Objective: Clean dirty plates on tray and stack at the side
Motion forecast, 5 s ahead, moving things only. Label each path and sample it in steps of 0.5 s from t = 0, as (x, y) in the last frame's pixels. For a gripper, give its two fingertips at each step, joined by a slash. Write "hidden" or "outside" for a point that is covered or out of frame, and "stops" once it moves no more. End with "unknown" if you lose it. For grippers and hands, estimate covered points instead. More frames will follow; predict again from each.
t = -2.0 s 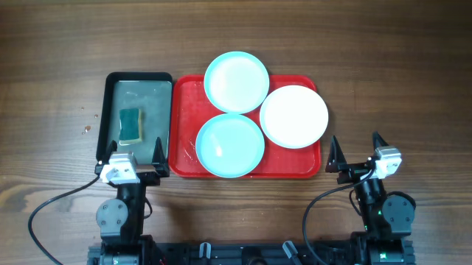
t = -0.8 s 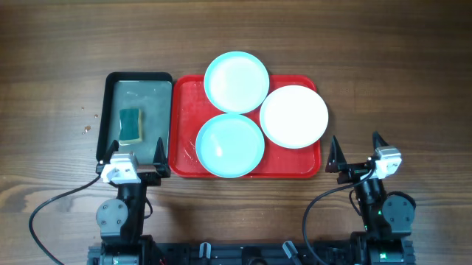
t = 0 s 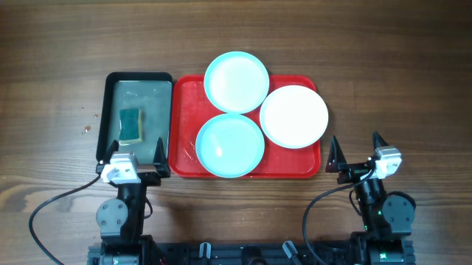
robot's left gripper: (118, 141)/(158, 139) (118, 141)/(158, 139) (118, 141)/(158, 139) (117, 137)/(157, 136) (119, 116)/(159, 110) (129, 119)/(151, 114) (84, 135)/(112, 114) (104, 129)/(134, 112) (114, 130)/(138, 118) (120, 125)/(141, 119) (122, 128)/(141, 122)

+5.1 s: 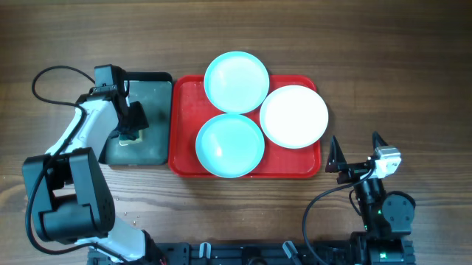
green and yellow sponge: (131, 127) (133, 126) (137, 119) (140, 112) (142, 108) (142, 110) (142, 112) (143, 115) stops
robot's left gripper: (123, 128)/(141, 122) (135, 126)/(135, 126) (142, 109)/(142, 109) (142, 109)/(142, 109) (142, 109)/(142, 109) (142, 109)/(142, 109) (143, 113)/(143, 113) (143, 117)/(143, 117) stops

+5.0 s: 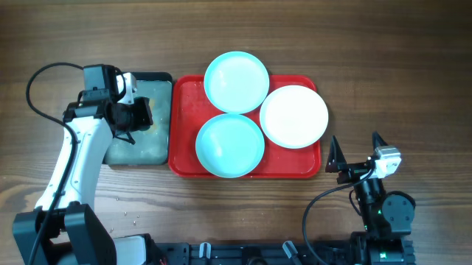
green and yellow sponge: (146, 115) (146, 115) (145, 110) (144, 109) (142, 109) hidden hidden (133, 109) (133, 109) (133, 109) (138, 112)
robot's left gripper: (146, 117)/(146, 117) (146, 117)/(146, 117) (145, 111)/(145, 111) (142, 112)/(142, 111) (140, 111)/(140, 111) (136, 109)/(136, 109) (136, 109)/(136, 109) (127, 110)/(127, 110) (127, 110)/(127, 110) (127, 110)/(127, 110) (136, 114)/(136, 114)

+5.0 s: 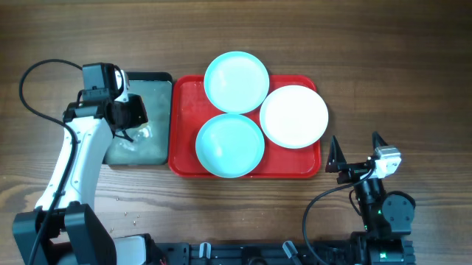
green and yellow sponge: (138, 112) (151, 114) (152, 114) (153, 114) (159, 116) (158, 110) (153, 107) hidden hidden (150, 107) (150, 110)
robot's left gripper: (136, 114)/(136, 114) (152, 116)/(152, 116) (152, 115)/(152, 115) (155, 116)/(155, 116) (161, 119)/(161, 119) (160, 112)/(160, 112) (144, 104)/(144, 104) (146, 104)/(146, 104) (148, 106)/(148, 106) (148, 107)/(148, 107) (149, 110)/(149, 110)
robot's right gripper: (334, 136)/(372, 133) (334, 136)/(372, 133) (334, 136)/(372, 133) (334, 136)/(372, 133) (334, 136)/(372, 133) (334, 136)/(372, 133) (335, 136)/(371, 133) (336, 103)/(373, 110) (260, 138)/(273, 135) (259, 135)/(264, 134) (255, 139)/(255, 139)

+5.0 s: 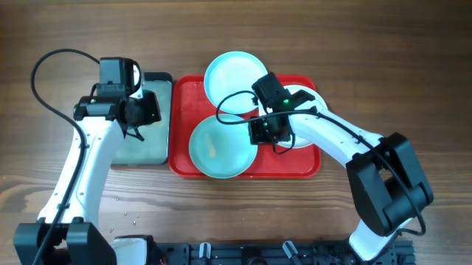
green and yellow sponge: (150, 110) (165, 119) (196, 136) (199, 139) hidden hidden (209, 136) (214, 140) (199, 137) (204, 137) (192, 125)
teal plate: (223, 146) (215, 142) (215, 142) (213, 142) (212, 141) (211, 139) (212, 139) (210, 142) stops
robot's left gripper: (149, 110)/(149, 110) (159, 115)/(159, 115) (195, 136)/(195, 136) (194, 140)/(194, 140) (194, 143)/(194, 143) (192, 139)/(192, 139) (213, 134)/(213, 134) (198, 135)/(198, 135) (191, 140)/(191, 140) (204, 138)/(205, 138) (225, 146)/(225, 146)
robot's right gripper: (255, 139)/(255, 139) (242, 137)/(249, 136) (243, 138)/(247, 138) (241, 134)/(244, 134) (242, 134)/(243, 134) (243, 135)/(243, 135) (243, 134)/(244, 134) (240, 136)/(240, 136) stops

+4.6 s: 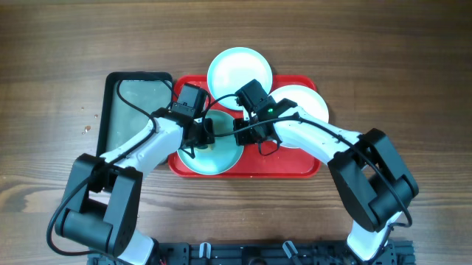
green and yellow sponge: (205, 137) (190, 123) (172, 114) (140, 130) (136, 132) stops
teal plate: (210, 142) (209, 142) (209, 142) (209, 142) (208, 140) (197, 124) (154, 99) (135, 75) (127, 68) (147, 92) (252, 72)
robot's left gripper: (205, 138)/(205, 138) (230, 149)/(230, 149) (165, 113)/(165, 113) (137, 130)/(138, 130) (96, 102)/(134, 90) (84, 97)/(125, 84) stops
robot's right gripper: (240, 137)/(241, 137) (240, 137)/(241, 137) (240, 137)/(240, 137) (240, 137)/(240, 137) (241, 140)/(241, 139) (232, 109)/(233, 109) (184, 92)/(184, 92) (168, 58)/(168, 58) (154, 48)/(154, 48) (178, 75)/(179, 75) (283, 59)/(283, 59)

